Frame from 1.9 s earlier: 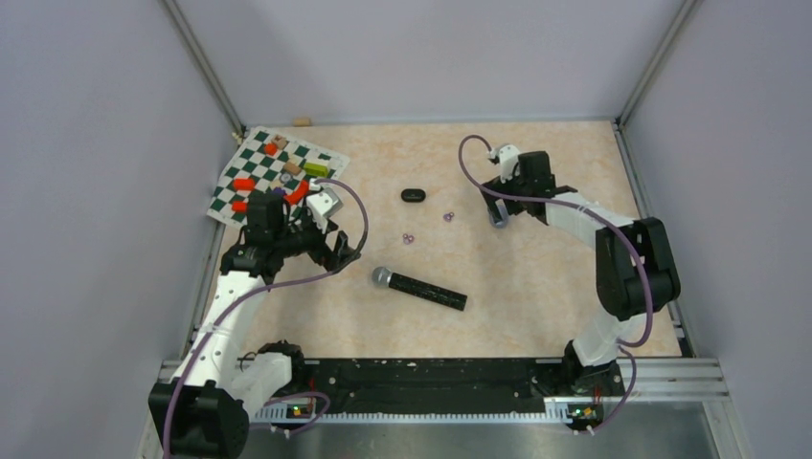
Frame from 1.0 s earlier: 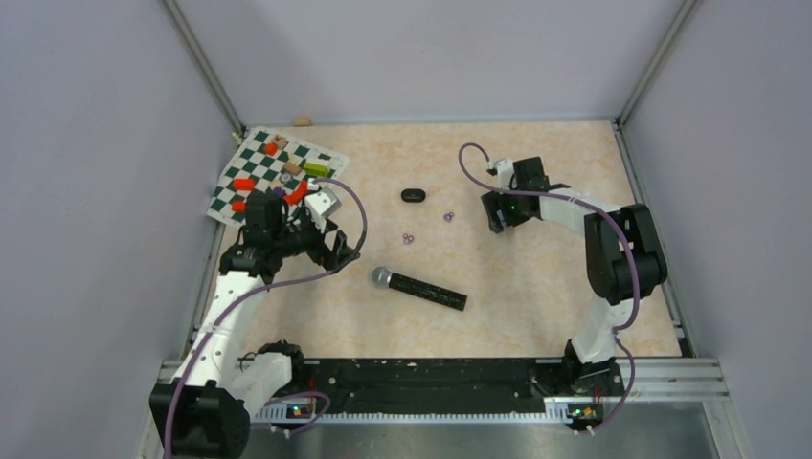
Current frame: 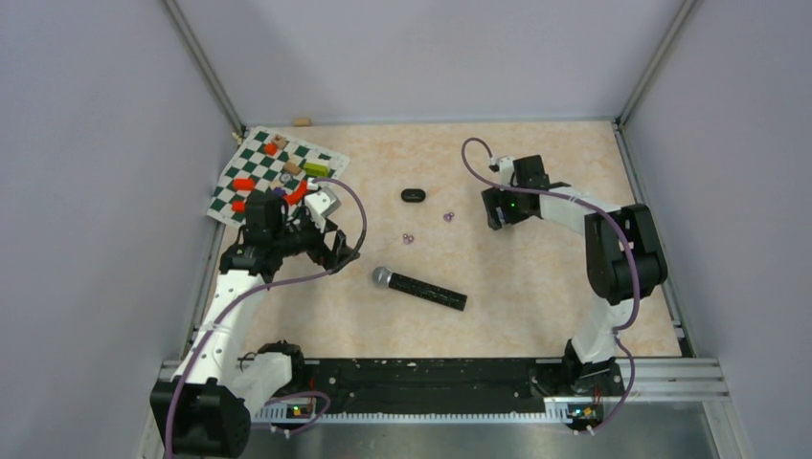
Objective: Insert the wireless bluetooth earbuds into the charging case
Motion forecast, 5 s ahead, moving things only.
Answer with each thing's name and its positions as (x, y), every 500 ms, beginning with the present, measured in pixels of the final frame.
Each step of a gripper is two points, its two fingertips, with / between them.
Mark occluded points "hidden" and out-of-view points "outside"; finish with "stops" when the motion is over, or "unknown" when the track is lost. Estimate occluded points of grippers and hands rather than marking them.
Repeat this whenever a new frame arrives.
lavender charging case: (500, 219) (500, 218) (499, 207) (474, 189) (464, 197) (459, 201) (458, 203) (455, 207) (449, 217) (455, 237) (455, 241)
robot's left gripper: (337, 228)/(359, 253) (337, 228)/(358, 253) (339, 221)/(360, 245) (396, 169)/(410, 190) (440, 195)/(448, 206) (455, 208)/(462, 217) (458, 208)/(462, 213) (458, 210)/(460, 213) (448, 217)/(449, 224) (456, 239)/(456, 248) (454, 240)/(454, 249)
robot's right gripper: (490, 224)/(514, 214) (495, 220)/(509, 216) (491, 211)/(504, 204) (473, 202)/(484, 187) (461, 214)/(469, 197) (459, 213)/(467, 196) (455, 216)/(463, 199) (452, 220)/(461, 198) (460, 234)/(465, 205) (458, 243)/(455, 229) (461, 243)/(459, 231)

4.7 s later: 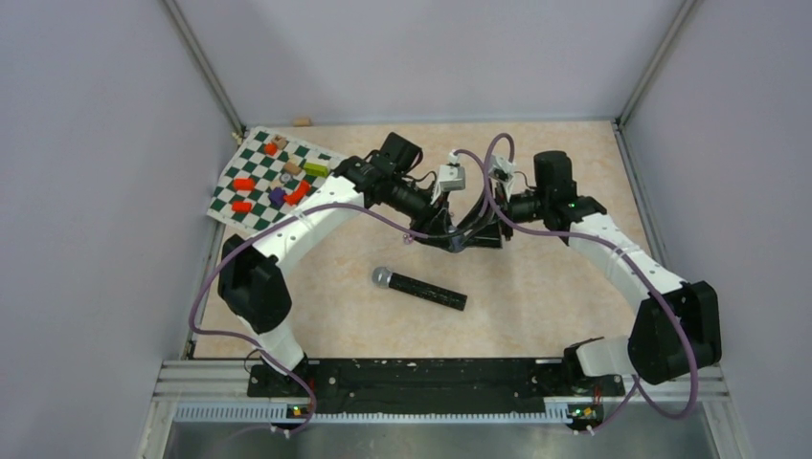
lavender charging case: (455, 241) (454, 241) (454, 241) (453, 235) (453, 224) (452, 221) (455, 218) stops
robot's left gripper: (455, 239)/(454, 249) (454, 240)/(454, 249) (454, 240)/(453, 249) (453, 232)/(453, 257) (453, 223)/(454, 245) (454, 223)/(455, 241) (455, 221)/(456, 234) stops
robot's right gripper: (459, 242)/(457, 228) (460, 245)/(458, 232) (459, 245)/(458, 237) (459, 243)/(458, 236) (460, 226)/(460, 219) (460, 225)/(460, 218) stops

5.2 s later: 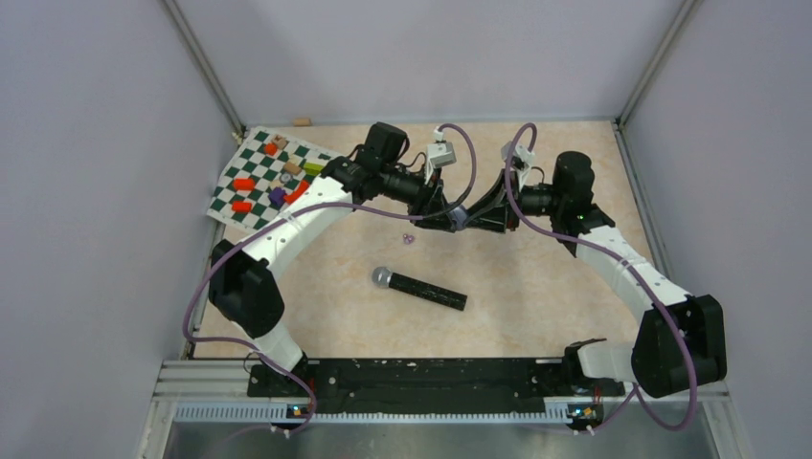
lavender charging case: (458, 217) (458, 217) (457, 217) (460, 217) (413, 192) (378, 217) (368, 234) (362, 232) stops
robot's left gripper: (455, 220)/(456, 229) (455, 221)/(456, 228) (454, 221)/(455, 229) (454, 223)/(455, 231) (412, 199)/(415, 207) (375, 225)/(379, 234) (366, 240)/(369, 249) (359, 237)/(363, 247) stops
robot's right gripper: (464, 220)/(464, 214) (464, 221)/(464, 213) (464, 219)/(466, 207) (475, 207)/(480, 193) (481, 201)/(489, 185) (461, 186)/(472, 177) (452, 198)/(464, 191) (452, 203)/(466, 196) (449, 205)/(462, 198) (448, 210)/(458, 202) (446, 215)/(453, 208)

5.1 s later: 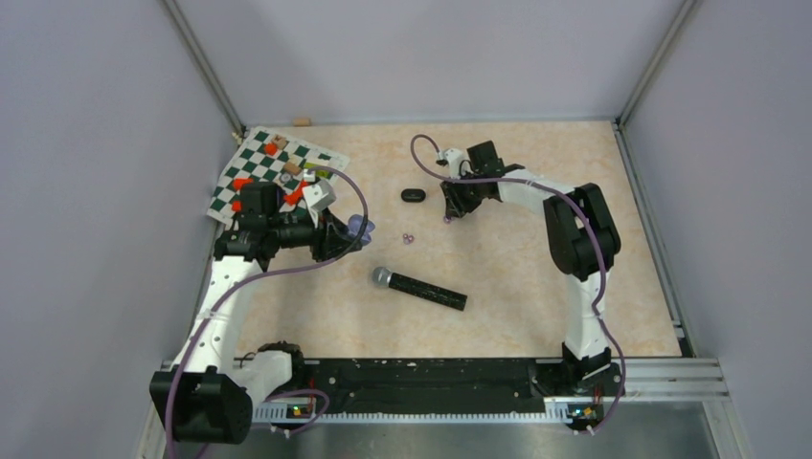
purple earbud: (448, 219) (446, 222) (445, 223) (445, 223) (443, 225) (436, 233) stops
robot's right gripper: (446, 216)/(453, 210) (445, 220)/(451, 215) (448, 209)/(456, 204) (451, 214)/(459, 208) (447, 221)/(453, 214) (439, 230)/(443, 223) (438, 236)/(442, 229) (436, 242)/(440, 236) (440, 228)/(443, 225) (442, 233)/(445, 232) (439, 233)/(441, 231)

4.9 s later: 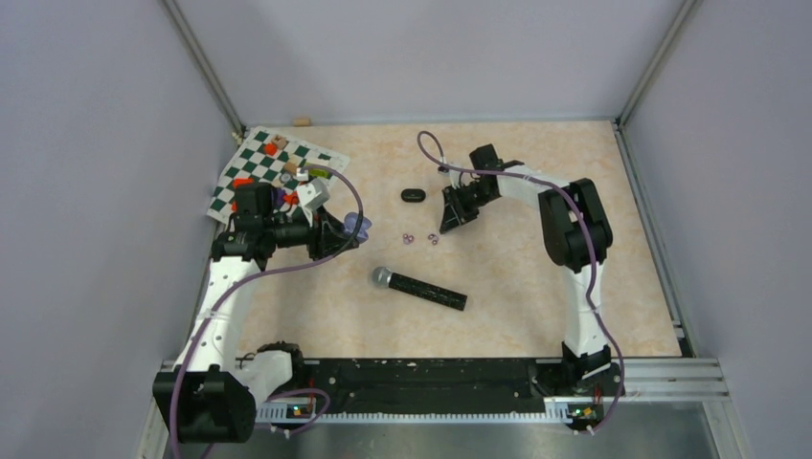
lavender charging case: (357, 227) (357, 227) (355, 227) (355, 227) (355, 227) (355, 227) (356, 226) (359, 225) (403, 216) (423, 225) (424, 229)
purple earbud: (433, 238) (433, 238) (433, 238) (432, 239) (431, 240) (430, 241) (433, 229) (437, 195) (441, 202) (440, 211) (432, 219)
robot's left gripper: (354, 234)/(358, 242) (354, 233)/(358, 242) (353, 233)/(357, 242) (353, 233)/(357, 242) (353, 233)/(357, 242) (353, 232)/(356, 241) (353, 232)/(356, 241) (353, 230)/(357, 239) (400, 220)/(402, 230) (419, 230)/(419, 239) (422, 235)/(421, 244)
robot's right gripper: (440, 233)/(442, 232) (435, 231)/(438, 230) (432, 232)/(435, 230) (431, 233)/(434, 231) (431, 237)/(434, 235) (432, 240)/(433, 240) (433, 235)/(434, 234) (439, 193)/(439, 192) (447, 200)/(447, 199) (445, 209)/(445, 208) (436, 217)/(436, 217)

